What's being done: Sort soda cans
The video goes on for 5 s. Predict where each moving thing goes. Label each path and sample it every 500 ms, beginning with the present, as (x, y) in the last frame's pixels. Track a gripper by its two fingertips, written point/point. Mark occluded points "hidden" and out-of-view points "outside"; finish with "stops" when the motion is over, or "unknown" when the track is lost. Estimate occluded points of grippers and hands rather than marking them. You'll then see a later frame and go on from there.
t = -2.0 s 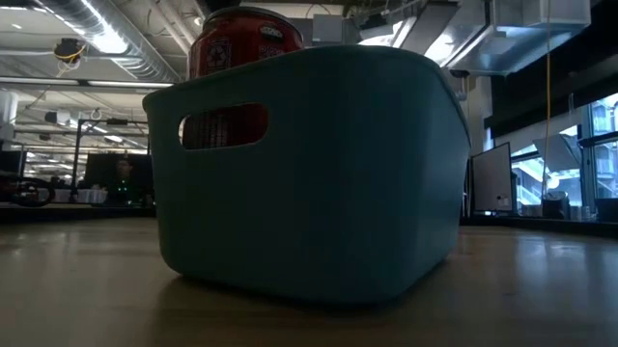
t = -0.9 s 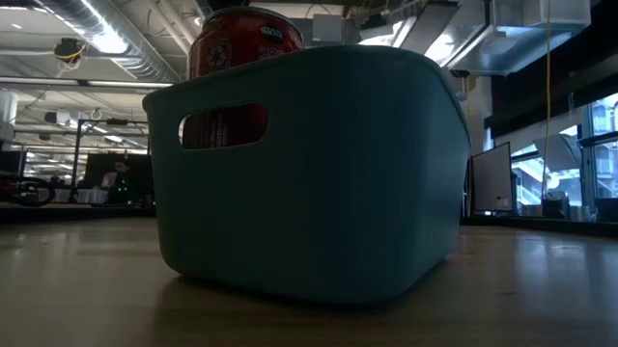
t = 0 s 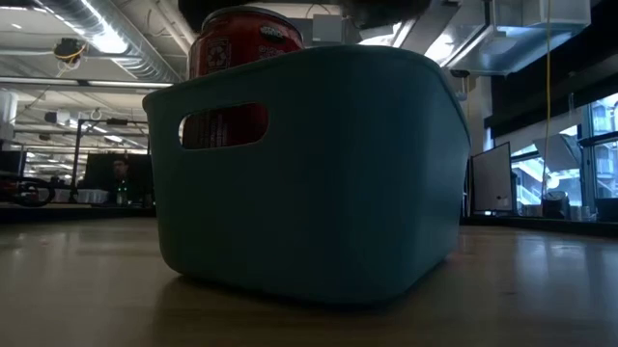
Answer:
teal plastic basket: (307, 173) (309, 174) (323, 178) (326, 179) (328, 179) (343, 180) (400, 182) (419, 183) (435, 183) stops
red cola can: (246, 130) (251, 131) (273, 134) (273, 133) (273, 131) (283, 130) (329, 129) (345, 127) (365, 127) stops
red cola can: hidden (398, 27) (406, 46) (407, 48) (408, 50) (414, 66) (437, 125) (449, 144) (463, 142) stops
left gripper: outside outside outside outside outside outside outside outside outside (181, 80)/(241, 82) (204, 120)/(255, 121)
right gripper: outside (369, 14)/(454, 53) (383, 39)/(456, 66) (384, 34)/(457, 66) (384, 30)/(458, 66) (390, 42)/(462, 75) (413, 104)/(476, 113) (430, 102)/(492, 112) (454, 47)/(503, 70) (463, 48)/(488, 40) outside

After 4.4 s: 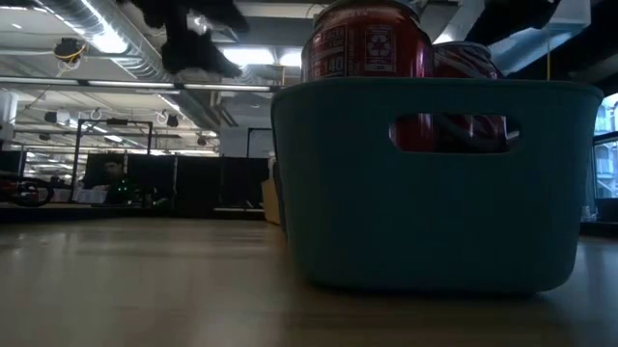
orange plastic basket: (303, 200) (303, 200) (303, 200) (302, 200) (297, 200) (296, 200) (290, 200) (277, 200) (262, 200) (247, 200) (228, 197)
blue and silver can: hidden hidden hidden hidden hidden hidden (284, 183) (277, 183) (265, 183) (252, 183) (233, 180)
blue and silver can: hidden hidden hidden hidden hidden hidden hidden hidden hidden (270, 183) (254, 179)
left gripper: (177, 72)/(238, 74) (200, 112)/(253, 114) (223, 153)/(267, 153) (245, 192)/(278, 188) (251, 198)/(276, 191) (253, 198)/(273, 193) (251, 198)/(267, 194) (242, 197)/(253, 195) (230, 196)/(239, 194) (218, 195)/(226, 194) (196, 189)/(204, 189)

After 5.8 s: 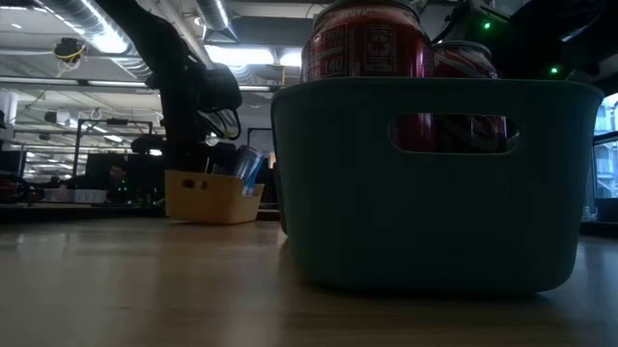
left gripper: (183, 191)/(191, 191) (176, 189)/(195, 188) (198, 138)/(211, 134) (194, 165)/(204, 161) (190, 192)/(196, 189) (203, 205)/(208, 202) (211, 208)/(217, 205) (221, 194)/(227, 191) (223, 182)/(229, 179) (218, 173)/(225, 170) (214, 164)/(222, 160)

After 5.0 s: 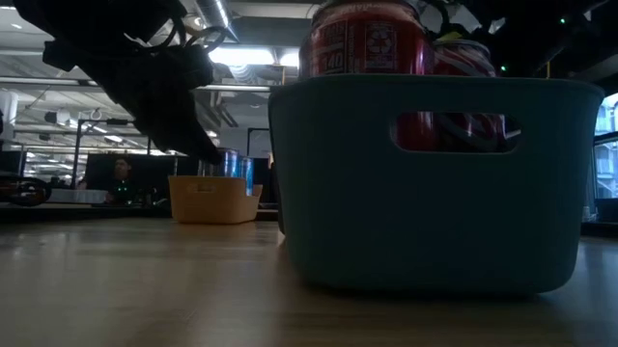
dark gray plastic basket: (338, 200) (332, 200) (325, 200) (325, 200) (332, 200) hidden hidden (301, 201) stops
left gripper: (214, 164)/(222, 160) (224, 166)/(232, 162) (234, 169)/(241, 164) (265, 195)/(272, 190) (289, 211)/(297, 207) (295, 209)/(302, 205) (294, 208)/(302, 204) (291, 207)/(299, 204) stops

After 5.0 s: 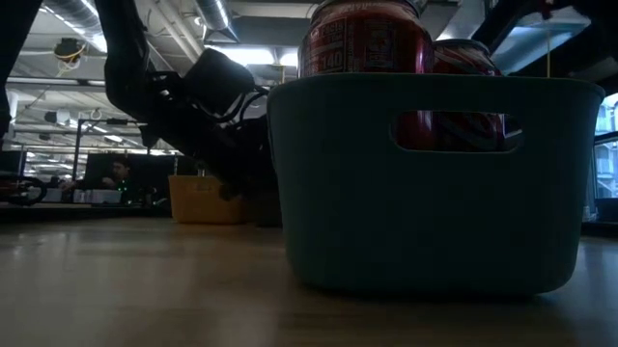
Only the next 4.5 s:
orange plastic basket: (214, 200) (210, 198) (202, 198) (199, 199) (199, 199) (199, 199) (205, 199) (210, 200) (218, 200) (217, 200)
blue and silver can: hidden hidden (203, 183) (203, 183) (203, 183) (203, 183) (212, 183) (218, 183) (227, 184) (227, 184)
left gripper: (289, 207)/(296, 203) (284, 210)/(292, 206) (283, 200)/(291, 196) (217, 179)/(225, 175) (123, 188)/(151, 182) (126, 203)/(159, 194) (138, 201)/(169, 193) (148, 203)/(178, 197) (166, 207)/(190, 200) (156, 204)/(182, 199)

